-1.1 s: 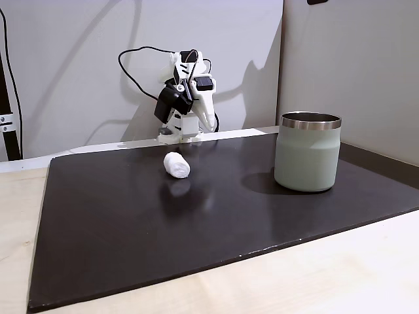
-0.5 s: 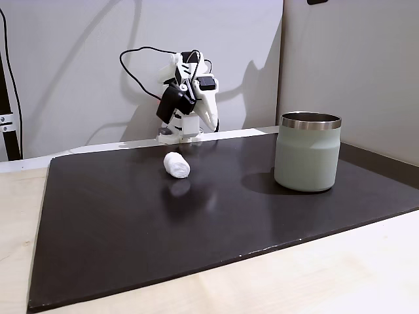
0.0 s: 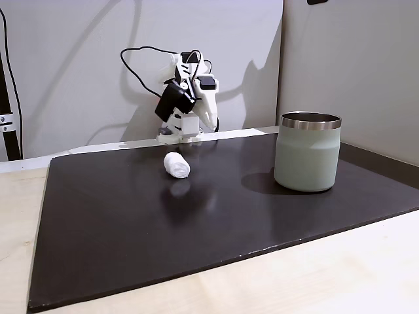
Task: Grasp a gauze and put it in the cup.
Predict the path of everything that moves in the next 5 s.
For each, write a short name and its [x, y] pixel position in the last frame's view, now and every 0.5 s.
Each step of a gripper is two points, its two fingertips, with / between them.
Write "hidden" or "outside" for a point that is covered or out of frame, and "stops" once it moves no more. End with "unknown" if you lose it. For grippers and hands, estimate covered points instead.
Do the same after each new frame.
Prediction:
white robot gripper: [213, 130]/[216, 127] [193, 113]/[196, 110] [172, 96]/[176, 93] [160, 94]/[172, 90] [158, 114]/[187, 110] [159, 137]/[188, 134] [160, 161]/[189, 158] [164, 172]/[190, 171] [162, 172]/[181, 171] [164, 158]/[181, 157] [182, 111]/[198, 109]

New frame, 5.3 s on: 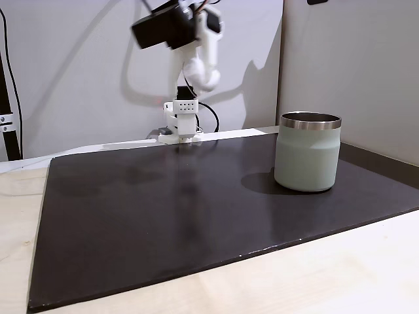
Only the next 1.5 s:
white gauze roll: [202, 75] [236, 80] [271, 85] [306, 90]
white robot gripper: [192, 83]/[209, 80] [228, 87]/[245, 85] [263, 92]/[280, 90] [299, 96]/[316, 94]

